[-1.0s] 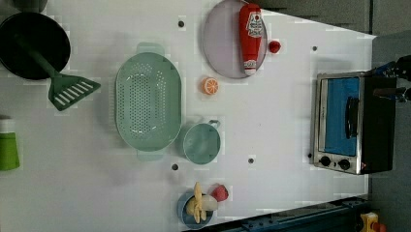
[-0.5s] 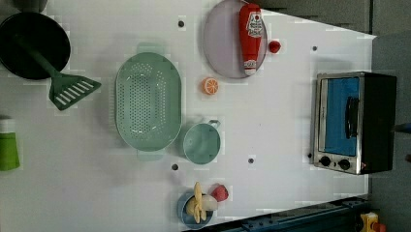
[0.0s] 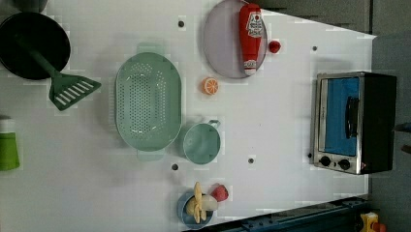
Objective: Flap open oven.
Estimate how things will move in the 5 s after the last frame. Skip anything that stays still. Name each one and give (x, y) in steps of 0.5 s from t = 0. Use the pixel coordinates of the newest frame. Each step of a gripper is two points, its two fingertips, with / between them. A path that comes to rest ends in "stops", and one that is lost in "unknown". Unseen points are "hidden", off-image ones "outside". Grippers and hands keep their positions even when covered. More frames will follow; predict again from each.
blue oven door with black handle: (340, 117) (340, 117) (340, 117) (340, 117) (340, 117) (340, 117) (340, 117) (339, 117) (333, 116) (319, 115) (306, 115)
robot gripper: (394, 128)/(402, 149) (380, 135)/(384, 139) (383, 130)/(387, 133) (387, 125)/(390, 127) (371, 122)/(374, 124) (354, 120)/(356, 122) (350, 120)/(352, 122) (347, 118)/(349, 121) (332, 115)/(334, 118) (307, 112)/(308, 116) (286, 115)/(287, 118)

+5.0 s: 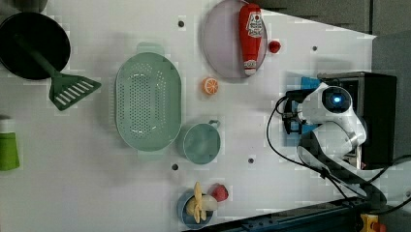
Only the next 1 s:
robot gripper: (284, 115)/(286, 118) (285, 107)/(286, 111) (285, 99)/(287, 103)

